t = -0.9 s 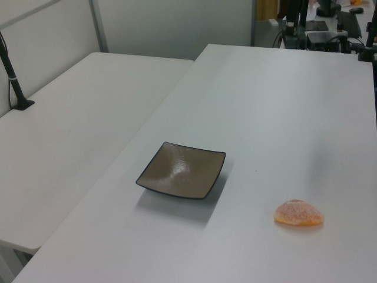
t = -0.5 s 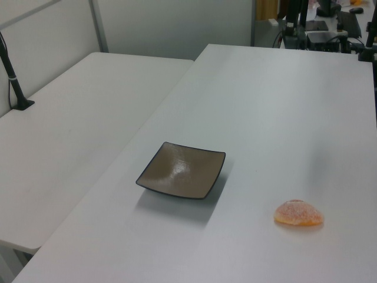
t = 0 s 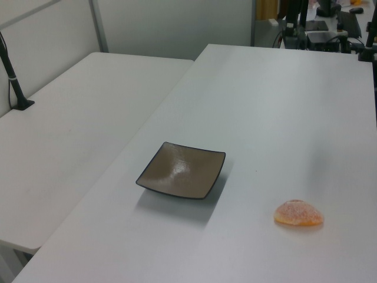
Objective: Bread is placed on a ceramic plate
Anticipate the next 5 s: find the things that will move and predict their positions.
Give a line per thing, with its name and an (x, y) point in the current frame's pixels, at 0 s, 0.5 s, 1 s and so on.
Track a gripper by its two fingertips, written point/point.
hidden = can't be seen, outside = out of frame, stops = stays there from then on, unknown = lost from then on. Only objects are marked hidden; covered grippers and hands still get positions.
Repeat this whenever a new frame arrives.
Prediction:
gripper: (292, 28)/(288, 37) (292, 41)/(291, 50) (309, 55)/(317, 66) (335, 108)/(353, 126) (316, 148)/(333, 169) (302, 174)/(314, 196) (298, 193)/(310, 215) (294, 201)/(304, 224) (293, 204)/(303, 227) (295, 212)/(300, 225) (297, 216)/(300, 221)

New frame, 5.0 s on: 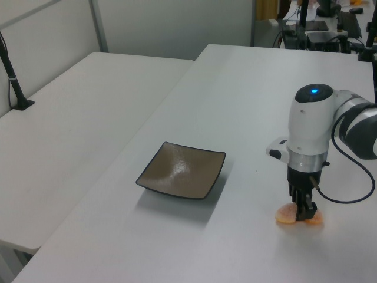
sugar-dusted bread: (299, 215) (275, 179) (241, 143) (214, 150) (191, 158) (183, 168) stops
gripper: (297, 216)/(300, 221) (281, 188)/(283, 193) (241, 143)/(241, 148) (210, 147)/(209, 152) (191, 158)/(189, 163) (183, 166)/(179, 176) (183, 160)/(177, 175) (190, 114)/(182, 129) (239, 56)/(230, 68) (302, 26)/(291, 37) (305, 31)/(298, 41)

